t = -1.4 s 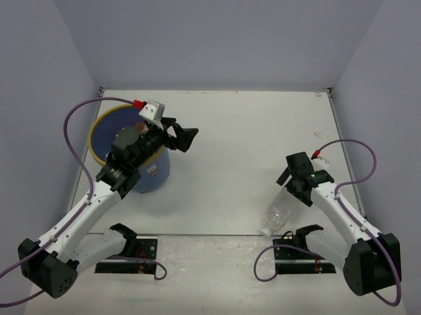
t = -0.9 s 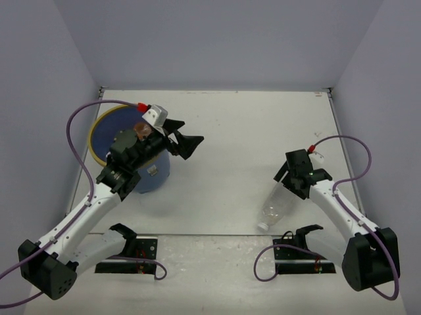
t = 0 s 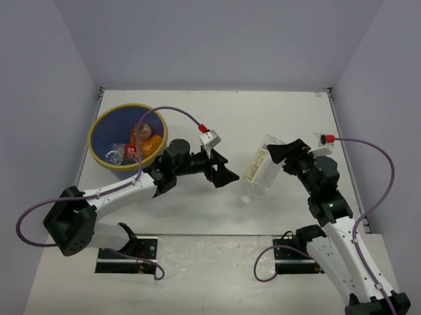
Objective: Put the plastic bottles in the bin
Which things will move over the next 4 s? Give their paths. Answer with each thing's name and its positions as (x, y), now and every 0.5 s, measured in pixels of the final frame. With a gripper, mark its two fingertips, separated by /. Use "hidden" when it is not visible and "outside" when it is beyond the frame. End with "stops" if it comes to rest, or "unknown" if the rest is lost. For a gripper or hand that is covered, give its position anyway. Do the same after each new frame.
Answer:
clear plastic bottle with pale label: (262, 169) (263, 165) (264, 162) (241, 152) (172, 126) (119, 108) (131, 119) (124, 122) (122, 123)
robot's left gripper: (228, 162)/(239, 177) (239, 179)/(249, 194) (246, 185)/(249, 189) (237, 170)/(244, 175) (180, 123)/(191, 123) (128, 141)/(138, 135) (123, 145)/(148, 133) (160, 120)/(186, 123) (212, 149)/(230, 162)
robot's right gripper: (269, 146)/(281, 153) (275, 144)/(284, 157) (279, 142)/(287, 155) (290, 140)/(305, 158) (301, 146)/(316, 165) (297, 148)/(312, 166) (296, 147)/(312, 165) (293, 147)/(310, 164) (294, 145)/(311, 162)

